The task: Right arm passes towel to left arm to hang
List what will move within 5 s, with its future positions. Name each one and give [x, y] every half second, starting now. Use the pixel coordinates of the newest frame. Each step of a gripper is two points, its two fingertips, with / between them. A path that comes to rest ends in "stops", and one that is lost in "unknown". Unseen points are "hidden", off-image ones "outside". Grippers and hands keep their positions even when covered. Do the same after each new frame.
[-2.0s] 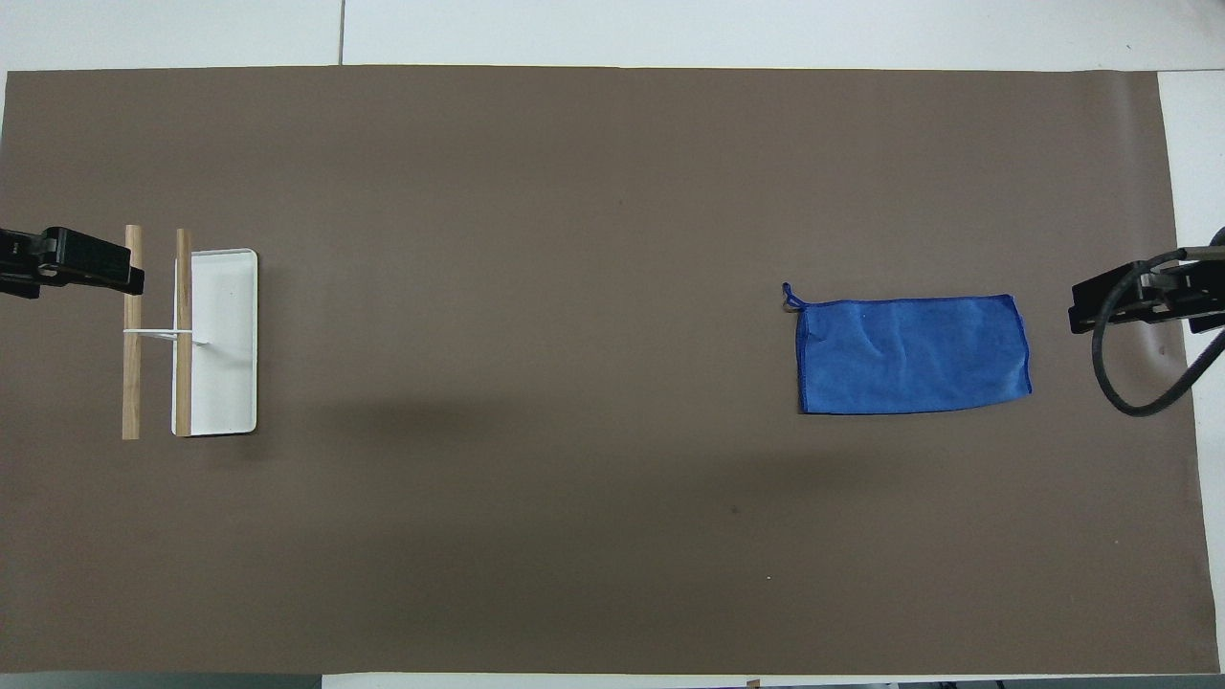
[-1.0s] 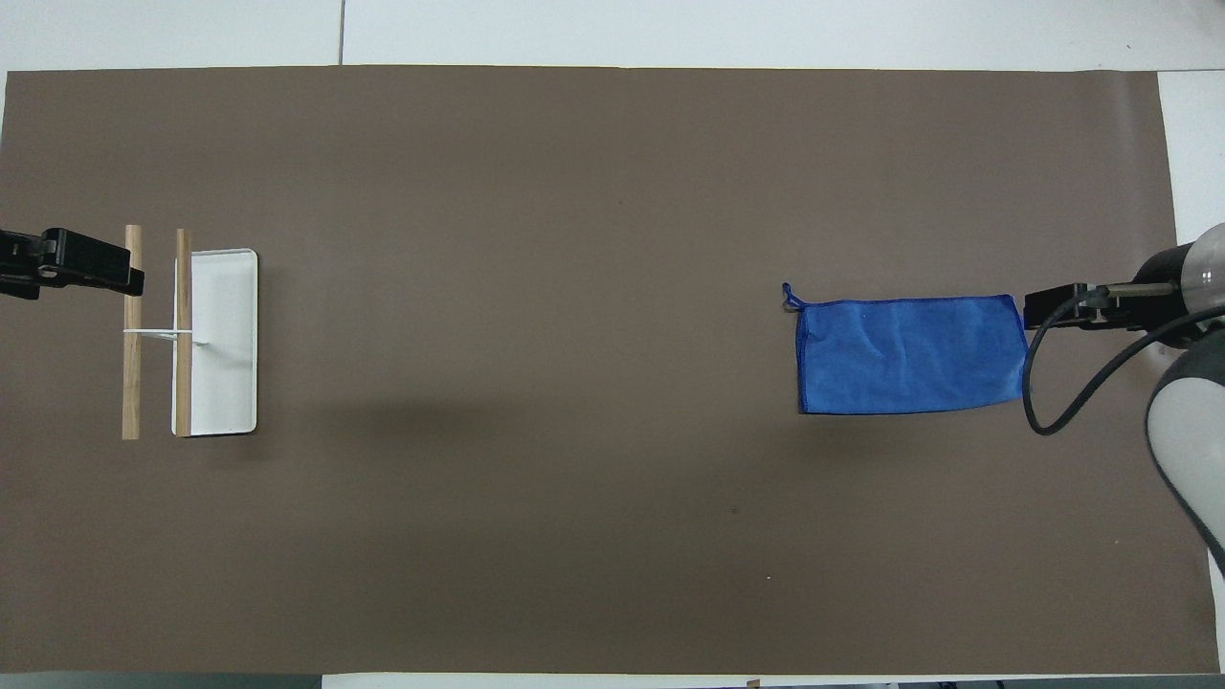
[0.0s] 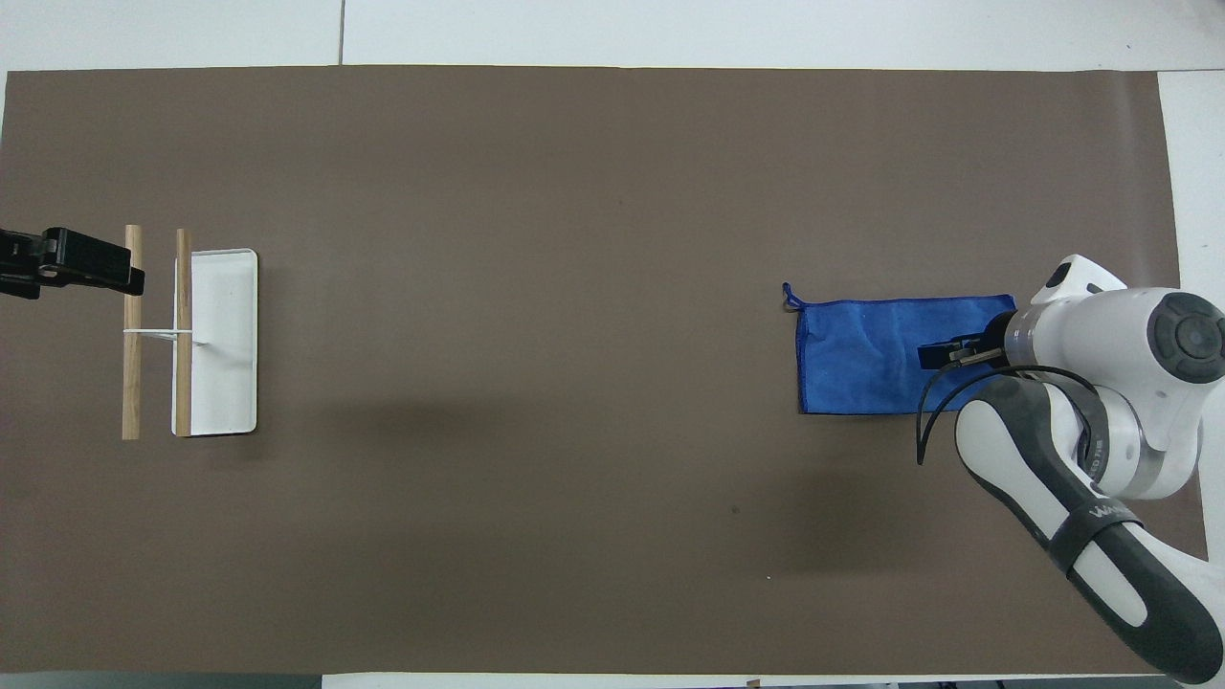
blue towel: [911, 354] [911, 354] [906, 349] [887, 338] [850, 278] [719, 263] [561, 232] [468, 264] [448, 276] stops
robot's left gripper: [134, 282]/[36, 287] [134, 282]/[36, 288] [134, 282]/[36, 288] [133, 281]/[35, 287] [133, 281]/[35, 288] [138, 279]/[41, 285] [249, 266]/[156, 288] [349, 240]/[299, 315] [388, 264]/[374, 349] [430, 284]/[432, 367] [457, 274]/[469, 330]
robot's right gripper: [989, 338]/[923, 353] [981, 346]/[917, 359] [955, 341]/[929, 346] [942, 324]/[937, 325] [888, 261]/[882, 261] [730, 249]/[725, 246] [572, 207]/[570, 201] [482, 239]/[481, 232] [468, 249]/[466, 242] stops

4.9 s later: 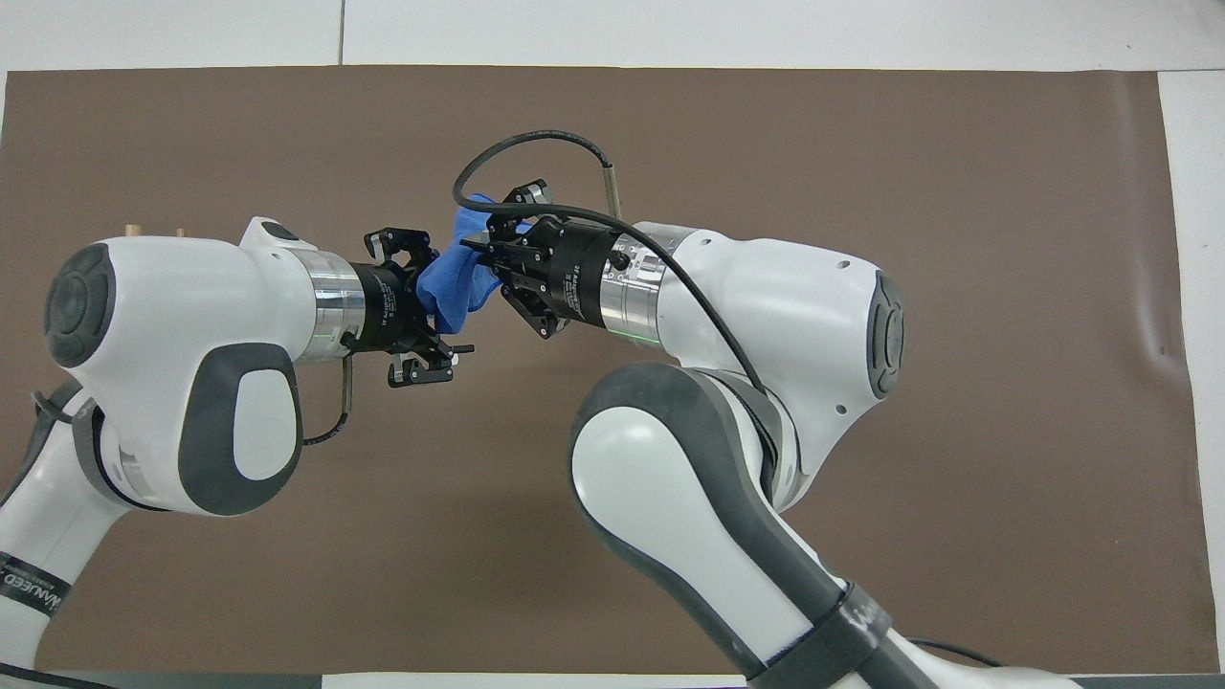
blue towel: [457, 274] [457, 273] [443, 269] [391, 262] [362, 263] [220, 251] [134, 274] [140, 290] [152, 297] [172, 298] [182, 299]
robot's left gripper: [453, 265]/[467, 341] [459, 292]/[460, 296] [445, 278]/[446, 280] [386, 240]/[386, 242] [307, 215]/[308, 217] [159, 210]/[160, 212] [26, 244]/[27, 246] [20, 267]/[21, 269] [54, 292]/[54, 294] [51, 287]/[55, 316] [5, 219]/[13, 305]
robot's right gripper: [469, 249]/[467, 242] [469, 249]/[467, 242] [471, 247]/[470, 240] [552, 242]/[520, 186] [722, 246]/[662, 209] [900, 285]/[825, 268] [1103, 293]/[1008, 284] [1206, 304]/[1090, 295] [1182, 302]/[1071, 294] stops

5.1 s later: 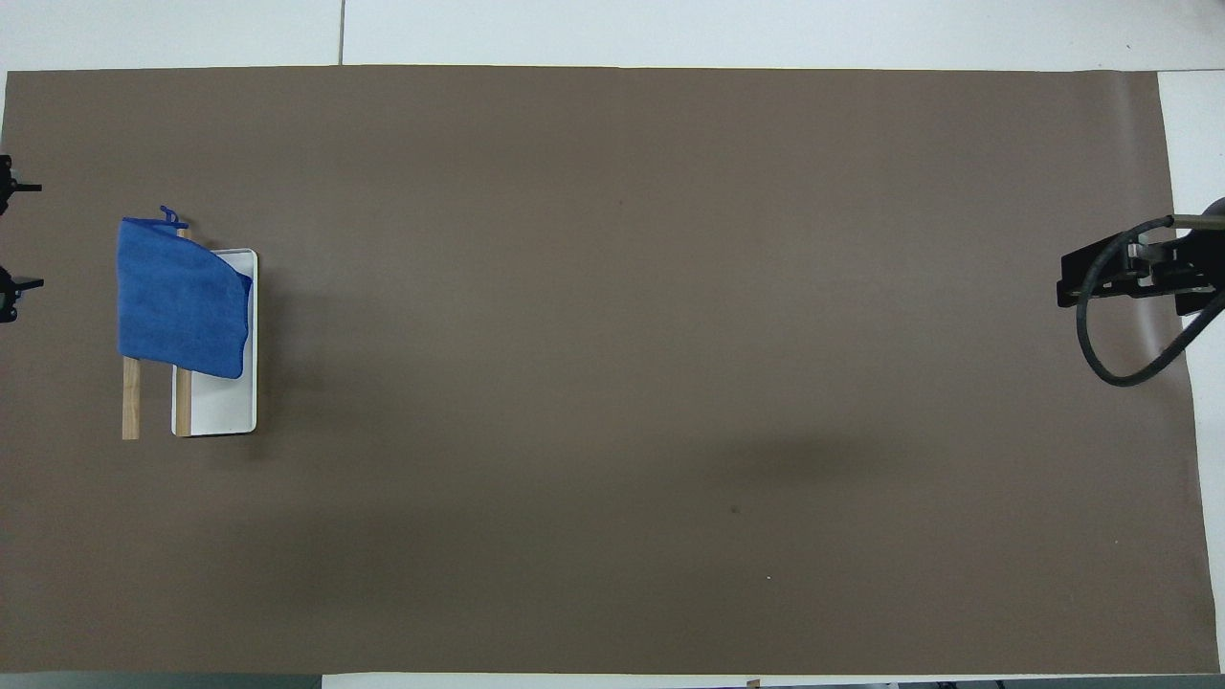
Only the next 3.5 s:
robot's left gripper: [26, 187]/[29, 276] [157, 149]/[132, 231] [170, 170]/[94, 227] [154, 248]/[46, 269] [140, 294]/[35, 308] [122, 300]/[17, 311] stops

